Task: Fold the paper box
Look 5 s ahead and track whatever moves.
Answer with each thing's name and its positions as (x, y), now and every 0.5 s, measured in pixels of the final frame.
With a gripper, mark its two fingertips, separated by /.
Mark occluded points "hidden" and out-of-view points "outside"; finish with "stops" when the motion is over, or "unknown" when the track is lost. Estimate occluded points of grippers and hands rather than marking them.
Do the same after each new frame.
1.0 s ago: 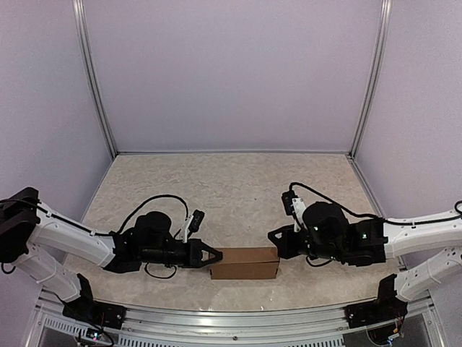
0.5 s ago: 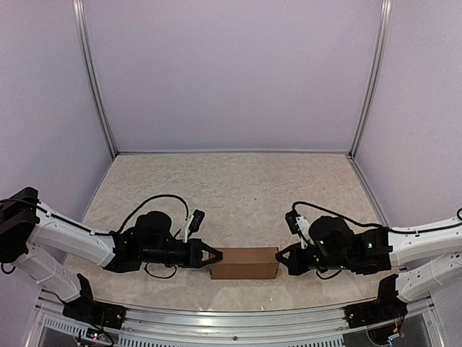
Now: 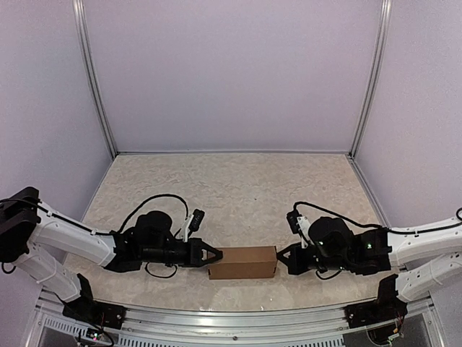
brown cardboard box: (243, 262) (238, 262) (237, 260) (237, 257) (233, 255) (223, 254) (215, 254) (215, 253) (217, 253) (219, 251) (224, 252)
robot's left gripper: (221, 255)/(221, 255) (212, 249)/(213, 249) (193, 221)/(193, 221) (204, 236)/(204, 236) (211, 247)/(211, 247) (211, 247)/(211, 247) (199, 249)/(199, 249) (200, 249)/(200, 249) (207, 250)/(207, 250) (212, 246)/(213, 246) (220, 245)/(220, 245)
robot's right gripper: (278, 256)/(278, 256) (274, 253)/(274, 253) (266, 274)/(266, 274) (263, 267)/(263, 266) (261, 253)/(261, 253) (230, 245)/(230, 245) (222, 242)/(222, 242) (232, 254)/(232, 254) (223, 260)/(223, 260) (225, 261)/(225, 261) (238, 256)/(238, 256)

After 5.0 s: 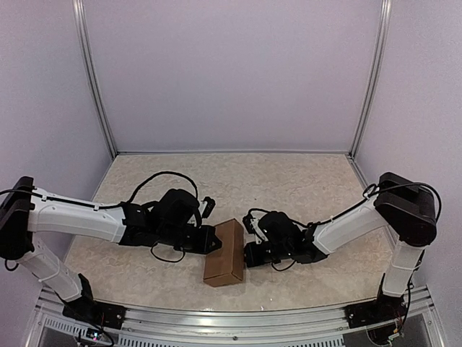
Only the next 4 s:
robot's left gripper: (220, 245)/(221, 245) (215, 241)/(215, 241) (183, 210)/(205, 210) (162, 180)/(192, 180) (120, 154)/(150, 147) (93, 166)/(121, 158) (81, 159)/(109, 151) (79, 163)/(106, 156) (81, 163)/(108, 156)
robot's right gripper: (240, 256)/(240, 256) (257, 245)/(259, 245) (263, 226)/(283, 220) (278, 192)/(310, 186) (308, 176)/(339, 171) (333, 168)/(361, 171) (342, 166)/(370, 169) (339, 170)/(366, 173) (337, 171)/(364, 173)

